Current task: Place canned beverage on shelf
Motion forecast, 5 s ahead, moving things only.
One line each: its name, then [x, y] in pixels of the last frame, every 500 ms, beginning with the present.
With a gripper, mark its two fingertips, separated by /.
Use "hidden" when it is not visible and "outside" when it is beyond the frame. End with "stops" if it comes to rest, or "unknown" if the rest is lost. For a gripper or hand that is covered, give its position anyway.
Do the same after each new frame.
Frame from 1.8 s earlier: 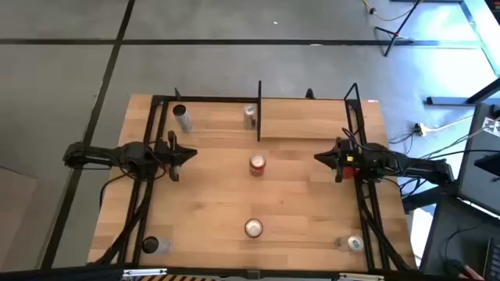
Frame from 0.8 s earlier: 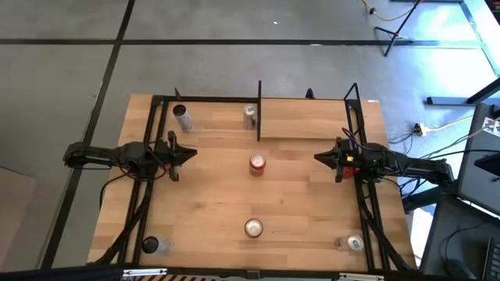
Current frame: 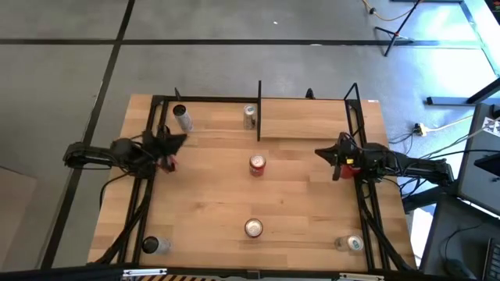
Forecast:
slim silver and blue can: [249, 117] [249, 117] [249, 117] [249, 117] [249, 117] [249, 117] [249, 117] [249, 117] [249, 117] [246, 111] [245, 102]
robot's left gripper: [186, 133]/[186, 134] [167, 111]/[167, 112] [173, 92]/[174, 92] [190, 75]/[194, 77] [208, 67]/[216, 73] [229, 71]/[236, 78] [245, 95]/[250, 103] [250, 105]/[254, 114] [249, 107]/[253, 117] [245, 104]/[248, 112] [240, 91]/[243, 99]
robot's right gripper: [316, 150]/[316, 150] [322, 134]/[322, 134] [330, 125]/[330, 125] [335, 119]/[335, 119] [335, 119]/[335, 119] [334, 119]/[334, 119] [334, 119]/[334, 119] [334, 120]/[334, 120] [333, 120]/[333, 120] [331, 122]/[331, 122] [324, 111]/[324, 111]

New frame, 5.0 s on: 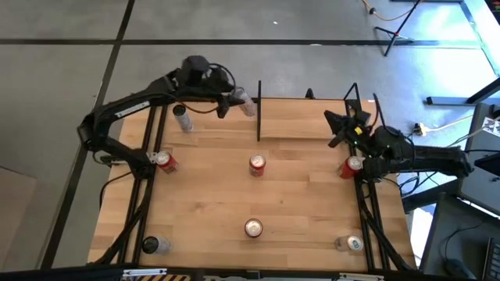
slim silver and blue can: [245, 102] [259, 95] [267, 105] [275, 114] [276, 113] [277, 113] [280, 109] [286, 100] [292, 90] [291, 82] [286, 77]
robot's left gripper: [240, 91]/[243, 99] [253, 83]/[255, 93] [265, 92]/[264, 101] [272, 101]/[270, 111] [272, 100]/[271, 110] [272, 100]/[271, 110] [277, 99]/[275, 109] [278, 100]/[277, 110] [273, 83]/[276, 95] [275, 69]/[281, 76] [277, 68]/[285, 75]
robot's right gripper: [324, 111]/[324, 111] [324, 100]/[325, 100] [307, 118]/[309, 109] [290, 123]/[291, 112] [287, 120]/[289, 109] [287, 117]/[290, 106] [283, 122]/[285, 107] [279, 127]/[280, 115] [285, 108]/[290, 99] [289, 82]/[297, 76] [279, 86]/[286, 78]

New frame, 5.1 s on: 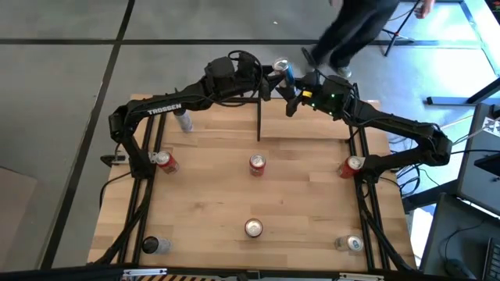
slim silver and blue can: [285, 77] [280, 83] [276, 95] [274, 105] [275, 106] [282, 100] [286, 89] [281, 85] [280, 88] [278, 92] [278, 100]
robot's left gripper: [278, 67]/[285, 74] [278, 67]/[285, 74] [282, 80]/[283, 87] [282, 91]/[279, 100] [283, 96]/[280, 105] [282, 82]/[280, 92] [282, 72]/[286, 83] [280, 67]/[286, 77] [284, 75]/[288, 83] [282, 75]/[284, 83] [286, 88]/[284, 97]
robot's right gripper: [277, 88]/[283, 81] [271, 92]/[277, 84] [283, 106]/[290, 89] [279, 123]/[277, 107] [269, 123]/[268, 114] [275, 114]/[277, 106] [281, 90]/[286, 83] [272, 97]/[277, 90] [271, 101]/[278, 89] [296, 94]/[305, 82] [287, 106]/[291, 91]

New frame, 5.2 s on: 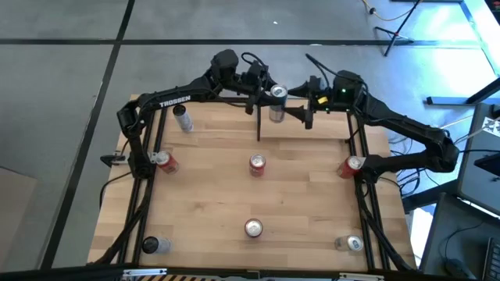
robot's left gripper: [286, 93]/[283, 102] [287, 95]/[284, 103] [283, 87]/[280, 97] [255, 93]/[257, 102] [251, 107]/[251, 117] [255, 103]/[255, 113] [255, 103]/[256, 113] [255, 103]/[256, 113] [255, 103]/[256, 113] [265, 90]/[267, 101] [278, 88]/[282, 99]
robot's right gripper: [282, 108]/[285, 93] [275, 109]/[276, 98] [276, 102]/[278, 93] [277, 99]/[279, 91] [271, 95]/[273, 89] [270, 101]/[271, 94] [266, 109]/[268, 102] [266, 108]/[268, 102] [273, 104]/[275, 97] [284, 101]/[285, 94] [278, 110]/[279, 102]

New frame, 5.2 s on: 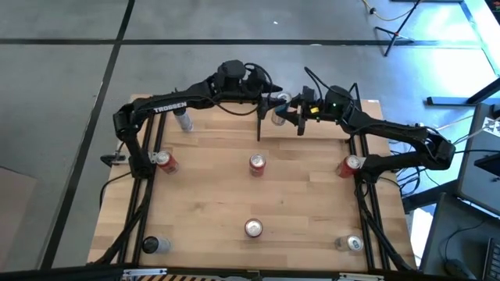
robot's left gripper: [283, 92]/[286, 103] [283, 99]/[286, 110] [284, 102]/[286, 109] [281, 97]/[283, 104] [286, 104]/[286, 113] [285, 105]/[286, 114] [286, 101]/[287, 110] [286, 103]/[286, 111] [281, 99]/[283, 112] [256, 103]/[257, 117] [244, 105]/[243, 118]
robot's right gripper: [277, 110]/[279, 103] [277, 110]/[278, 102] [277, 111]/[278, 103] [279, 114]/[282, 101] [285, 103]/[289, 89] [281, 111]/[282, 98] [280, 113]/[281, 99] [279, 107]/[281, 94] [279, 104]/[280, 95] [279, 103]/[281, 95] [274, 104]/[276, 97]

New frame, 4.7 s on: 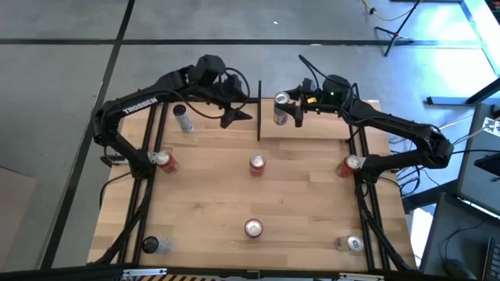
slim silver and blue can: [281, 108] [279, 109] [277, 114] [274, 112] stops
robot's left gripper: [251, 105]/[251, 119] [237, 102]/[237, 115] [228, 97]/[231, 109] [229, 100]/[232, 112] [229, 100]/[232, 112] [229, 99]/[232, 112] [229, 99]/[232, 112] [229, 99]/[232, 112] [229, 99]/[232, 112] [229, 100]/[232, 112] [235, 112]/[235, 127]
robot's right gripper: [276, 104]/[278, 96] [274, 103]/[277, 96] [269, 110]/[271, 102] [268, 107]/[270, 100] [266, 104]/[267, 97] [267, 107]/[269, 100] [266, 107]/[269, 100] [263, 110]/[266, 102] [264, 111]/[269, 99] [273, 106]/[278, 94] [290, 114]/[296, 102]

